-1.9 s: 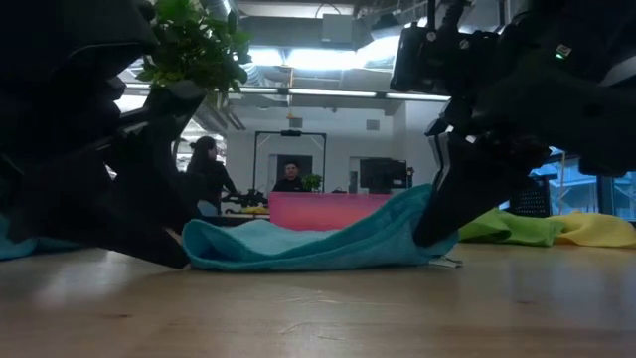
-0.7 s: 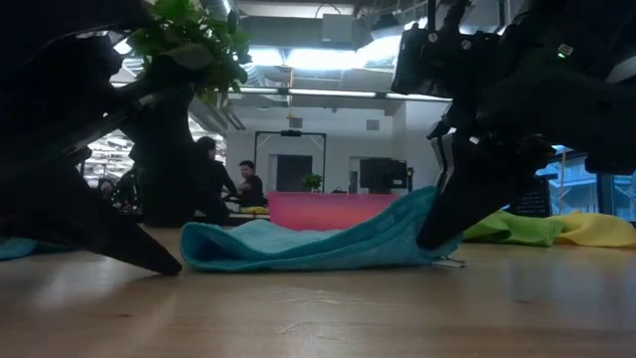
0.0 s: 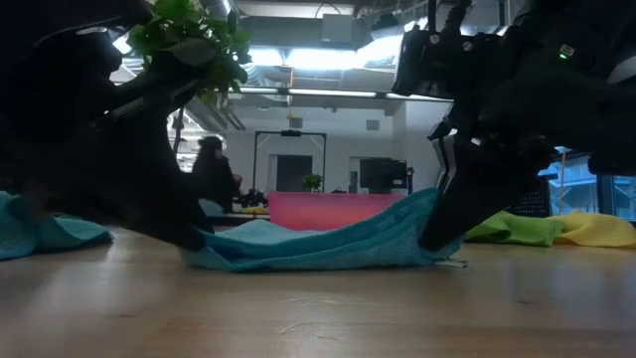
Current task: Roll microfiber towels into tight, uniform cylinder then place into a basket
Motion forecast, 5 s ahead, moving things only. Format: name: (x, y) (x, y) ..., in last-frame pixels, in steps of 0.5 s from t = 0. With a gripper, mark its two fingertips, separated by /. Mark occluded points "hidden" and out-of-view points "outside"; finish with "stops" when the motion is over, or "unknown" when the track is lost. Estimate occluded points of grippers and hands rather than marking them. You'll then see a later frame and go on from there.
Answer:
teal microfiber towel: (328, 244) (348, 223) (354, 222) (360, 221) (367, 221) (369, 223) (373, 228) (378, 237) (383, 244) stops
left gripper: (200, 248)/(211, 235) (177, 171)/(182, 159) (205, 169)/(210, 159) (234, 167)/(238, 160) (262, 165)/(266, 160) (277, 173)/(281, 168) (287, 172)/(291, 168) (291, 161)/(296, 155) (301, 145)/(305, 139) (318, 133)/(323, 128) (286, 189)/(291, 184)
right gripper: (424, 248)/(429, 235) (515, 265)/(517, 248) (493, 245)/(496, 231) (472, 225)/(476, 214) (450, 205)/(455, 197) (446, 206)/(451, 198) (447, 205)/(451, 197) (454, 201)/(458, 193) (448, 191)/(451, 182) (404, 174)/(401, 167) (424, 224)/(418, 218)

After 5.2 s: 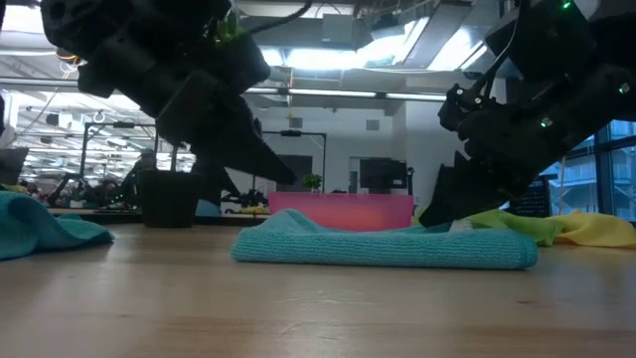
left gripper: (290, 183)/(295, 179) (289, 221)/(294, 217) (301, 226)/(307, 220) (344, 144)/(350, 137) (369, 93)/(374, 85) (363, 91)/(369, 83) (360, 102)/(365, 94) (356, 113)/(362, 105) (345, 129)/(352, 120) (303, 160)/(317, 147) (260, 192)/(281, 174)
right gripper: (424, 226)/(419, 220) (428, 229)/(422, 223) (431, 231)/(425, 224) (430, 167)/(425, 161) (431, 124)/(427, 118) (428, 98)/(423, 90) (426, 113)/(421, 105) (423, 127)/(418, 119) (429, 147)/(421, 138) (469, 193)/(445, 176) (508, 239)/(469, 214)

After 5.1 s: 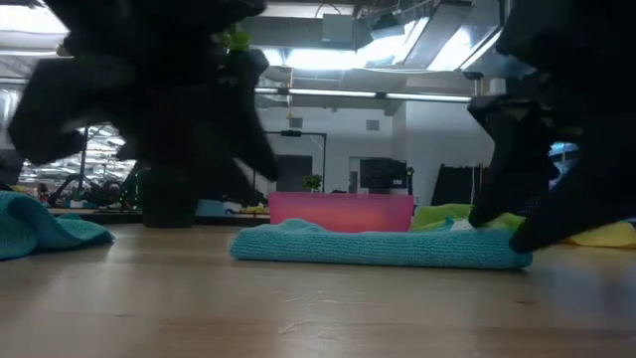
teal microfiber towel: (381, 246) (381, 246) (381, 246) (380, 245) (379, 244) (379, 244) (372, 248) (382, 237) (381, 243) (381, 249) (393, 252)
left gripper: (251, 198)/(274, 179) (247, 251)/(278, 215) (251, 261)/(281, 222) (255, 260)/(277, 229) (258, 259)/(270, 239) (259, 259)/(266, 245) (195, 271)/(209, 249) (195, 218)/(210, 201) (207, 216)/(219, 202) (219, 214)/(229, 204) (222, 231)/(234, 220)
right gripper: (516, 248)/(474, 222) (504, 241)/(470, 217) (502, 264)/(471, 232) (499, 268)/(478, 239) (496, 267)/(487, 242) (494, 266)/(494, 245) (540, 238)/(537, 214) (555, 230)/(545, 207) (534, 237)/(527, 219) (513, 245)/(510, 231) (525, 248)/(520, 231)

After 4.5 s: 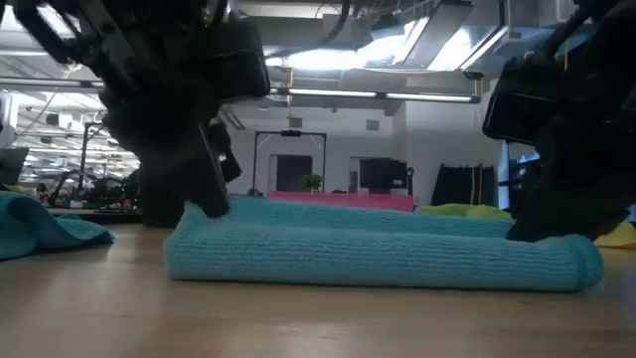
teal microfiber towel: (381, 249) (393, 252) (403, 254) stops
left gripper: (219, 214)/(229, 204) (222, 231)/(234, 220) (231, 234)/(243, 220) (266, 177)/(270, 154) (300, 119)/(297, 88) (328, 125)/(326, 93) (360, 131)/(360, 97) (412, 134)/(418, 101) (409, 174)/(416, 155) (379, 216)/(385, 209) (362, 246)/(368, 243)
right gripper: (513, 245)/(510, 231) (525, 248)/(520, 231) (535, 252)/(528, 231) stops

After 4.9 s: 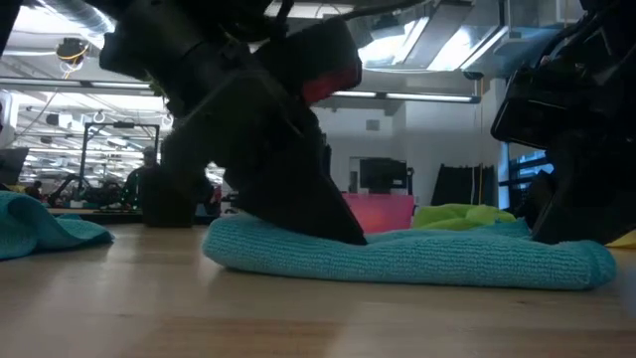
left gripper: (361, 246)/(367, 243) (367, 248)/(372, 245) (371, 250)/(376, 247) (371, 250)/(376, 247) (370, 250)/(375, 247) (370, 250)/(375, 247) (371, 249)/(376, 246) (372, 249)/(377, 246) (373, 249)/(378, 246) (357, 200)/(363, 195) (336, 139)/(344, 131)
right gripper: (535, 252)/(528, 231) (532, 250)/(525, 231) (524, 248)/(515, 231) (520, 243)/(503, 230) (519, 183)/(508, 174) (550, 176)/(503, 166) (561, 214)/(499, 197) (542, 244)/(500, 219) (523, 274)/(502, 241) (509, 276)/(495, 243) (498, 271)/(487, 239)

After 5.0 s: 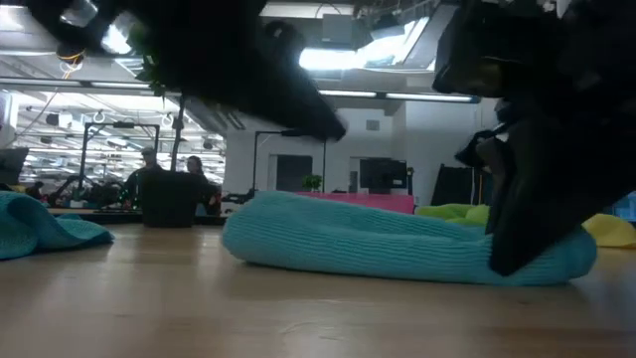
teal microfiber towel: (404, 244) (410, 246) (417, 246) (419, 239) (383, 234) (358, 239) (341, 238) (323, 236) stops
left gripper: (336, 139)/(344, 131) (308, 213)/(329, 184) (283, 268)/(310, 225) (266, 242)/(279, 210) (244, 218)/(259, 190) (237, 235)/(253, 207) (229, 233)/(245, 205) (221, 231)/(238, 203) (226, 231)/(240, 204) (225, 236)/(239, 209) (224, 240)/(237, 212)
right gripper: (498, 271)/(487, 239) (502, 263)/(491, 233) (511, 249)/(499, 221) (526, 216)/(510, 190) (488, 219)/(480, 195) (458, 219)/(459, 200) (424, 175)/(421, 159) (390, 131)/(383, 118) (339, 186)/(333, 176) (318, 198)/(311, 190) (314, 189)/(307, 180)

